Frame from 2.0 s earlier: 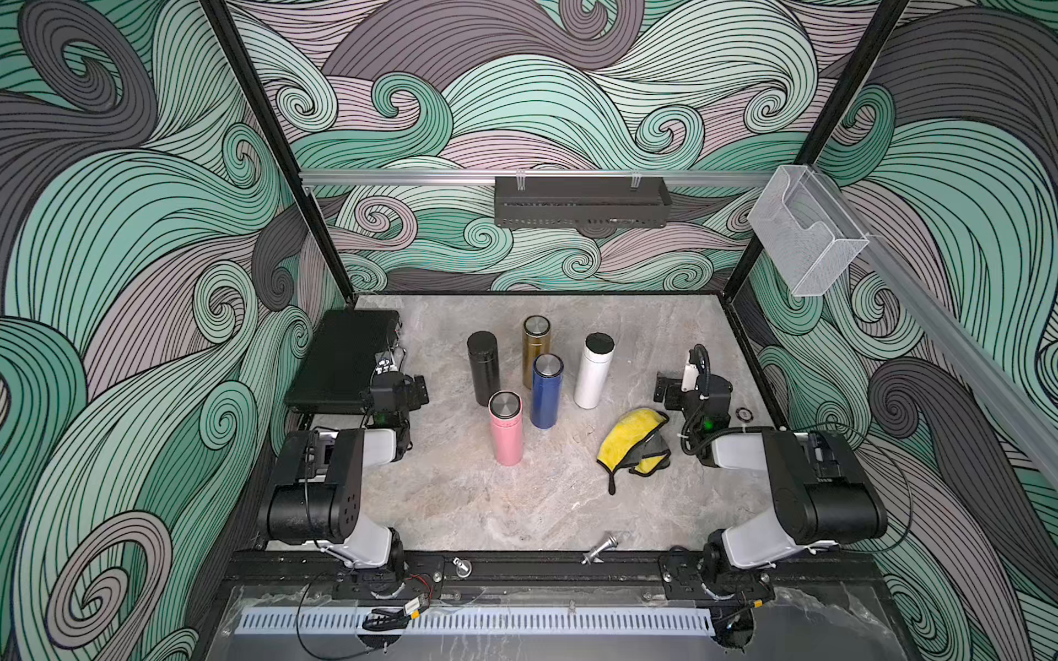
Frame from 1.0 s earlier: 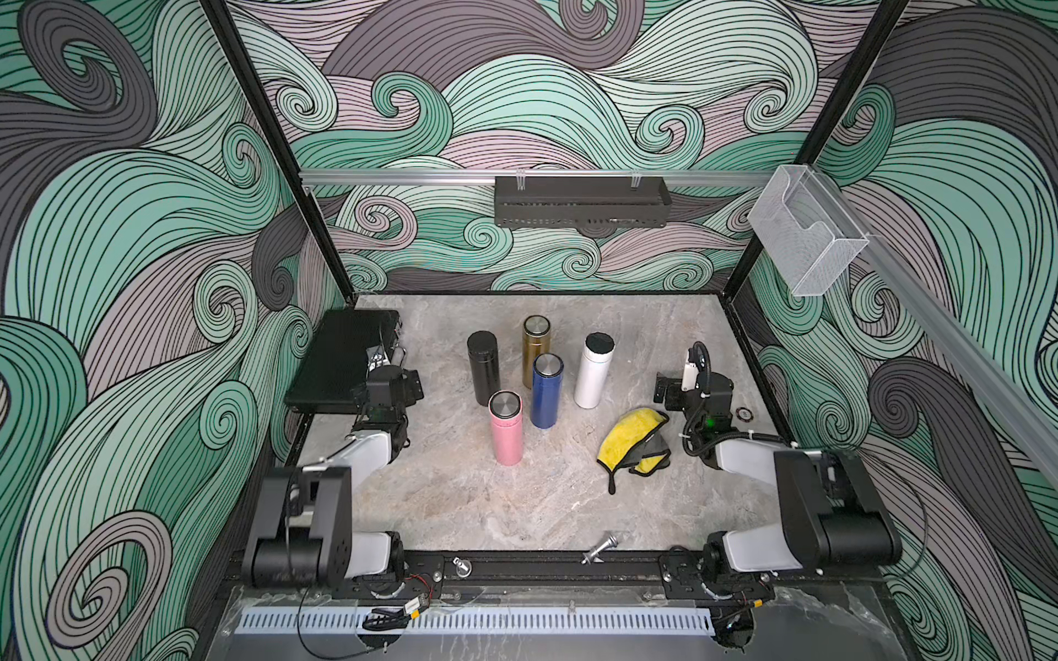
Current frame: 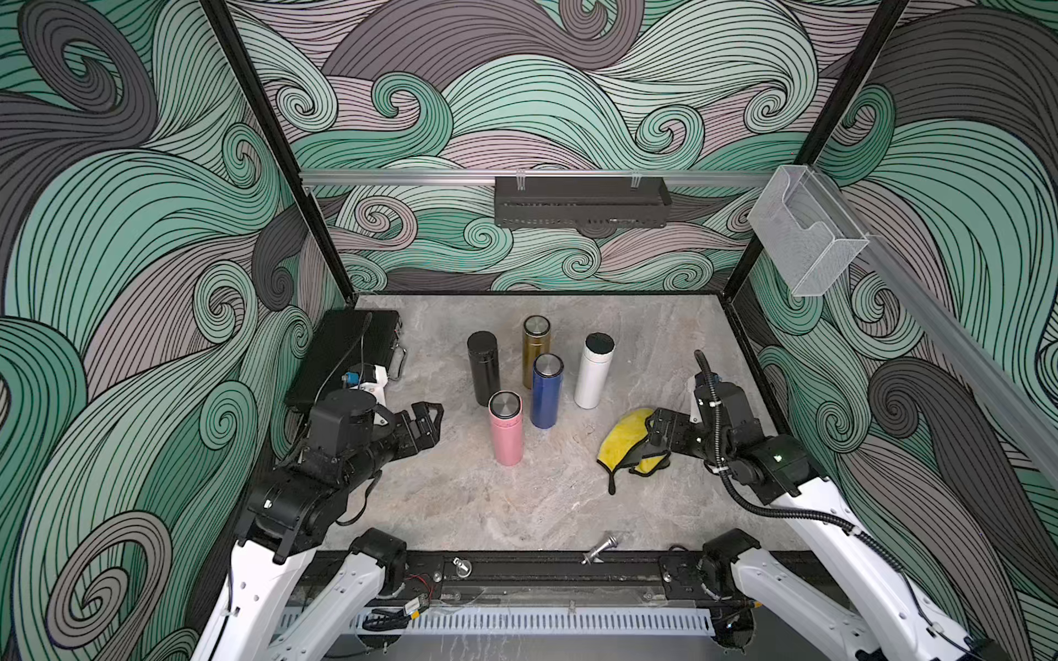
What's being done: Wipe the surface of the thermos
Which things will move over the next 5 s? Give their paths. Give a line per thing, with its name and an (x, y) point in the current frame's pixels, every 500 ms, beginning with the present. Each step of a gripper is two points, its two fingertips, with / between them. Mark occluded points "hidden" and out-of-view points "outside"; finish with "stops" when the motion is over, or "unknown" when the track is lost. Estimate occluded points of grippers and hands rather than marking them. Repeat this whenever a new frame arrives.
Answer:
robot's left gripper: (401, 422)/(443, 410) (444, 423)/(489, 425) (467, 412)/(513, 420) (487, 409)/(532, 421) (482, 418)/(526, 427) (489, 412)/(531, 419) (491, 416)/(523, 420) (484, 419)/(511, 423) (479, 419)/(506, 423) (476, 418)/(502, 420) (472, 423)/(499, 423)
robot's right gripper: (647, 422)/(690, 434) (644, 436)/(686, 449) (640, 436)/(682, 450) (638, 436)/(679, 449) (635, 433)/(675, 446) (636, 433)/(676, 447) (637, 433)/(677, 448) (643, 435)/(690, 446) (629, 441)/(672, 454) (623, 441)/(659, 454) (644, 455)/(647, 456)

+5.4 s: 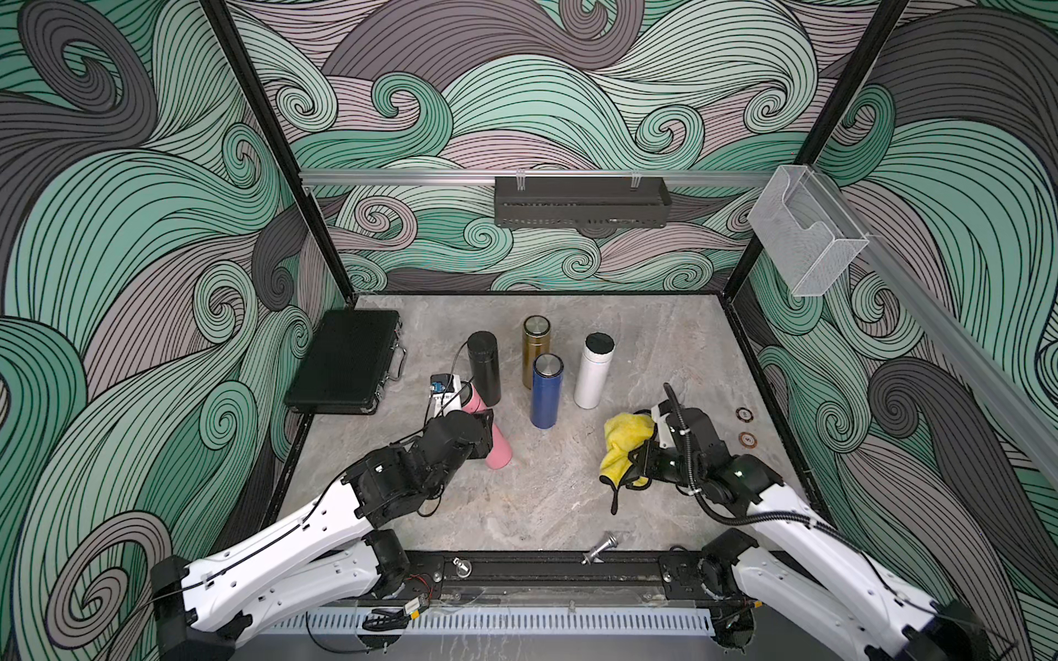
pink thermos: (483, 426) (481, 421) (478, 414) (476, 409) (473, 405) (470, 396) (469, 390) (468, 403) (473, 421) (483, 432) (498, 439)
yellow and grey cloth: (627, 449) (565, 455) (510, 449) (503, 445) (501, 445) (484, 443) (482, 449) (501, 456) (513, 450) (525, 451) (541, 462)
robot's left gripper: (461, 416)/(489, 413) (457, 411)/(484, 405) (458, 410)/(485, 403) (452, 405)/(478, 395) (447, 401)/(470, 386) (446, 397)/(467, 379) (443, 389)/(463, 370) (449, 398)/(477, 389) (448, 408)/(477, 412) (465, 419)/(491, 428) (491, 424)/(513, 440)
robot's right gripper: (630, 456)/(633, 457) (576, 460)/(578, 459) (499, 443)/(502, 441) (520, 450)/(523, 449) (488, 429)/(491, 427) (490, 440)/(493, 438) (483, 444)/(486, 443) (508, 458)/(511, 456) (537, 449)/(540, 447) (528, 461)/(531, 460) (544, 442)/(546, 441)

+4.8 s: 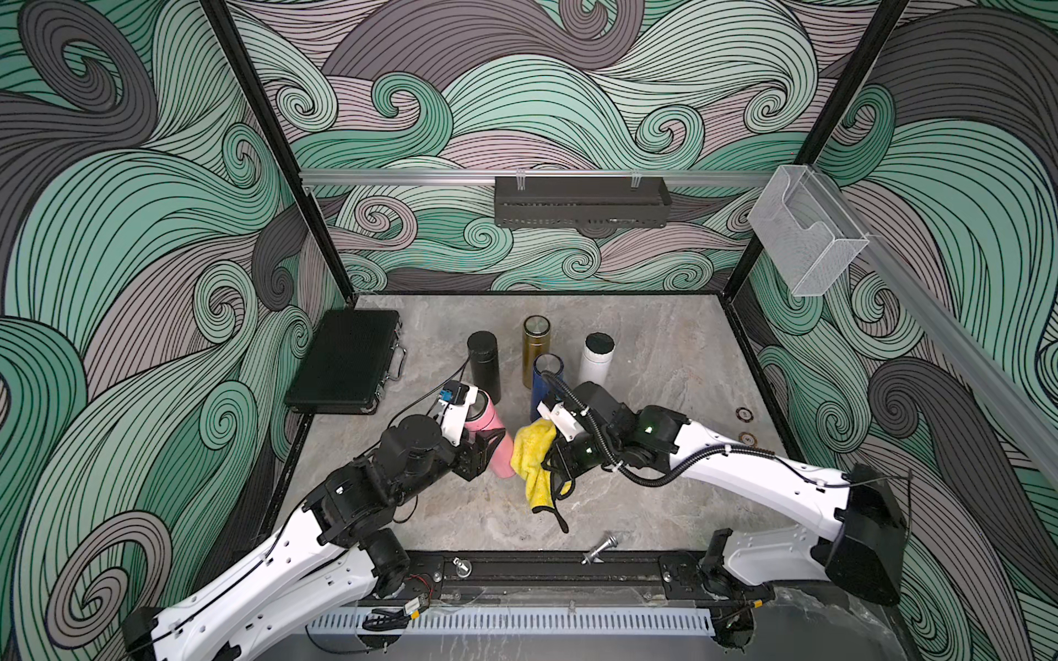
pink thermos: (491, 435) (508, 446) (519, 459) (530, 479) (534, 470) (521, 434) (500, 390) (495, 382) (485, 392) (486, 410) (498, 430)
yellow and grey cloth: (537, 463) (546, 461) (557, 459) (562, 460) (571, 462) (565, 444) (527, 451) (508, 446) (532, 457) (552, 451) (564, 430)
robot's left gripper: (479, 419)/(503, 432) (500, 427)/(520, 446) (513, 439)/(529, 463) (530, 454)/(540, 481) (534, 446)/(545, 473) (509, 411)/(530, 428) (485, 385)/(511, 385) (481, 380)/(506, 374) (463, 384)/(490, 382) (471, 405)/(499, 412) (482, 416)/(507, 428)
robot's right gripper: (544, 464)/(547, 463) (544, 466)/(546, 465) (553, 464)/(555, 463) (550, 476)/(551, 474) (566, 468)/(568, 466) (575, 445)/(578, 443) (529, 449)/(532, 446) (497, 435)/(501, 433) (553, 448)/(557, 446) (573, 449)/(576, 447) (572, 430)/(575, 428)

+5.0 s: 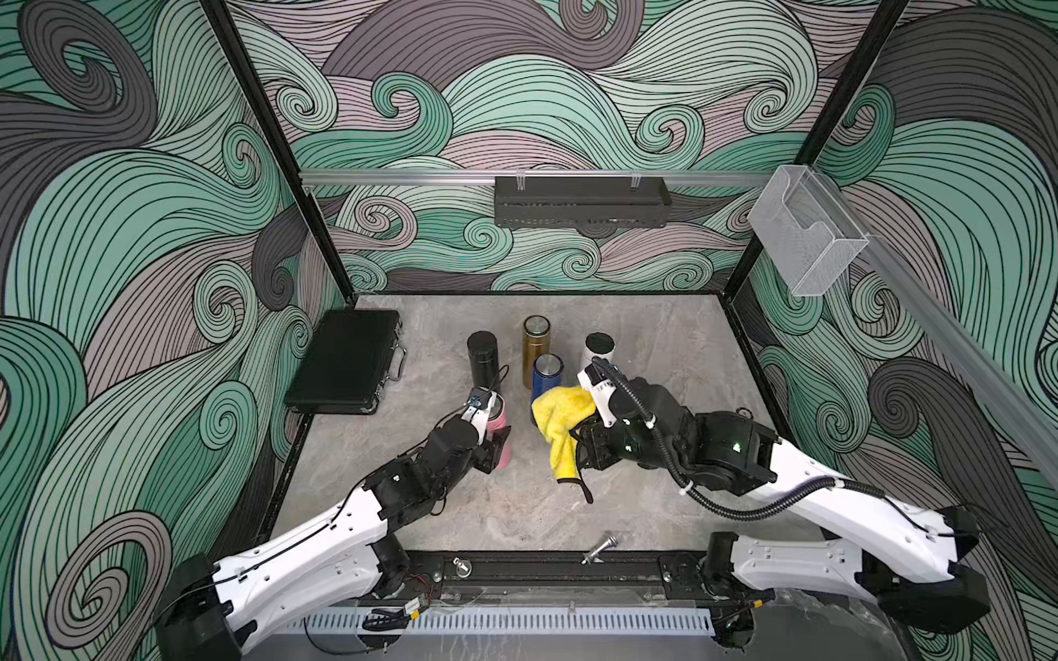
yellow and grey cloth: (564, 430) (545, 404) (535, 398) (529, 396) (528, 393) (524, 389) (521, 385) (520, 384) (519, 390) (519, 412) (518, 414)
robot's right gripper: (572, 430)/(575, 428) (543, 404)/(547, 403) (545, 403)/(548, 402) (536, 400)/(539, 399) (535, 398)/(539, 397) (535, 394)/(538, 393) (534, 387)/(537, 386) (527, 379)/(530, 378) (524, 392)/(527, 390) (523, 408)/(526, 406) (512, 396)/(515, 394)

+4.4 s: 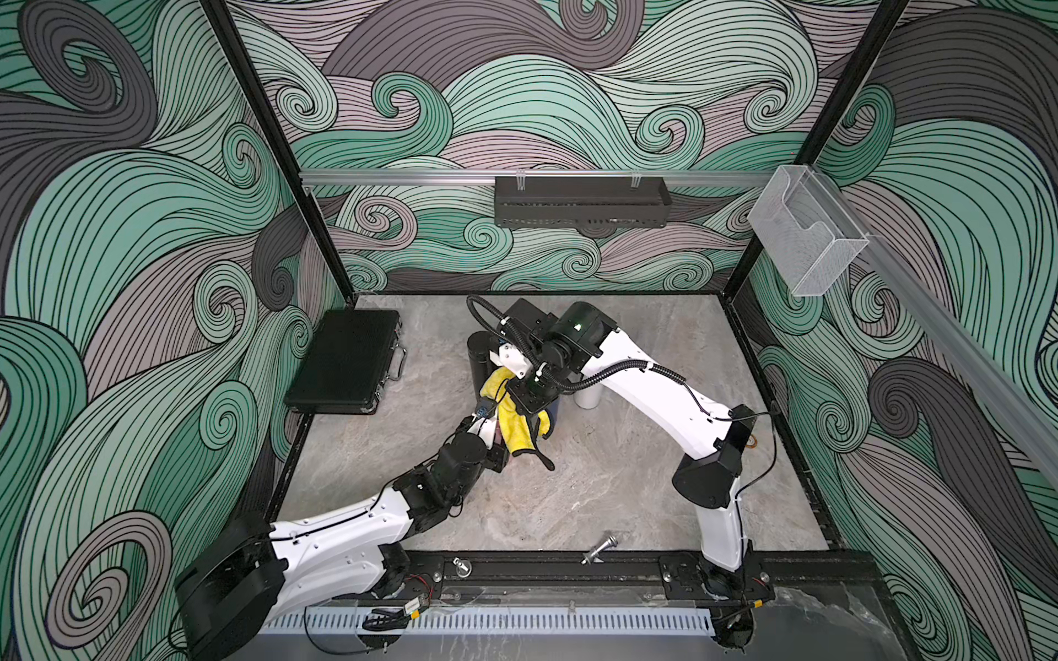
pink thermos: (499, 431) (499, 432) (499, 433) (499, 433) (499, 433) (499, 433) (499, 433) (496, 438) (486, 438) (481, 410) (481, 404)
yellow and grey cloth: (519, 411) (518, 413) (517, 415) (509, 407) (493, 385) (499, 388) (508, 401) (518, 448) (540, 467) (518, 481) (527, 463)
robot's left gripper: (489, 415)/(514, 425) (491, 416)/(515, 426) (488, 418)/(512, 429) (489, 419)/(513, 430) (489, 418)/(513, 429) (488, 418)/(512, 429) (489, 419)/(514, 431) (488, 418)/(513, 428) (472, 428)/(497, 439) (473, 395)/(501, 395) (466, 395)/(492, 390)
robot's right gripper: (521, 411)/(524, 409) (514, 384)/(517, 382) (519, 422)/(522, 420) (518, 381)/(521, 379) (492, 390)/(496, 388) (502, 404)/(505, 402) (506, 412)/(509, 411) (515, 459)/(519, 457) (548, 469)/(551, 467) (505, 478)/(508, 475) (518, 452)/(521, 450)

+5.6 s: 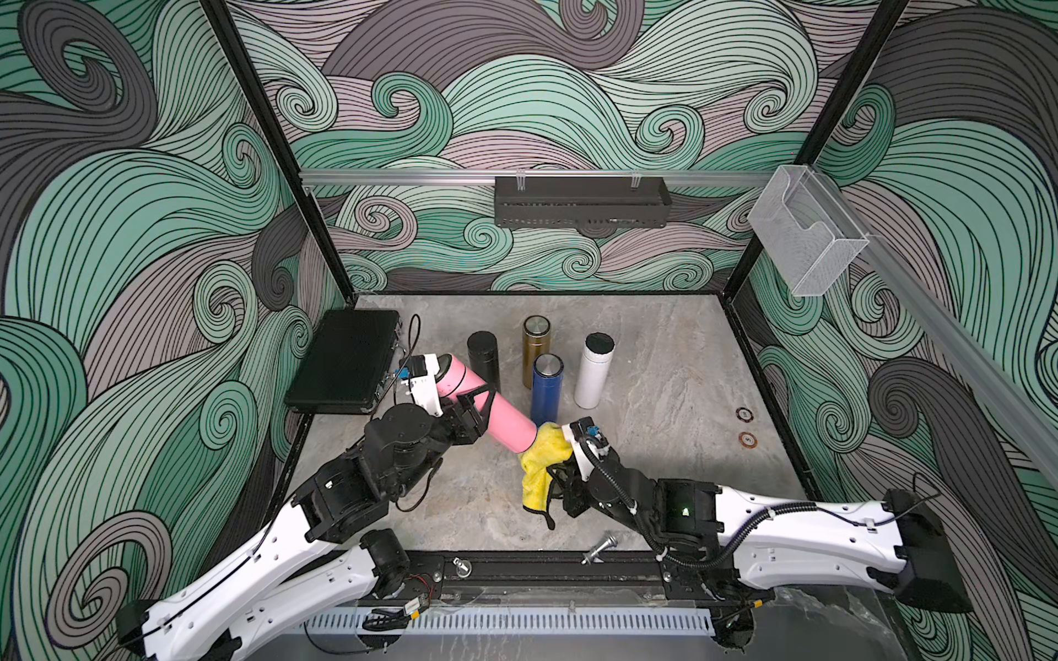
yellow and grey cloth: (546, 464) (527, 469) (538, 445) (524, 441) (494, 452) (528, 446) (553, 442) (538, 448) (549, 436) (563, 434) (555, 458)
robot's left gripper: (469, 392)/(492, 387) (473, 391)/(494, 386) (469, 389)/(490, 384) (464, 389)/(487, 382) (471, 389)/(494, 382) (467, 386)/(490, 378) (468, 383)/(490, 376) (470, 376)/(489, 369) (470, 379)/(490, 379) (485, 387)/(507, 401) (491, 385)/(511, 400)
robot's right gripper: (548, 466)/(551, 465) (529, 464)/(532, 462) (544, 434)/(546, 433) (527, 466)/(530, 465) (493, 452)/(496, 449) (539, 450)/(542, 448) (553, 438)/(557, 436) (514, 461)/(516, 459) (566, 423)/(568, 421) (546, 439)/(548, 437) (574, 441)/(576, 439)

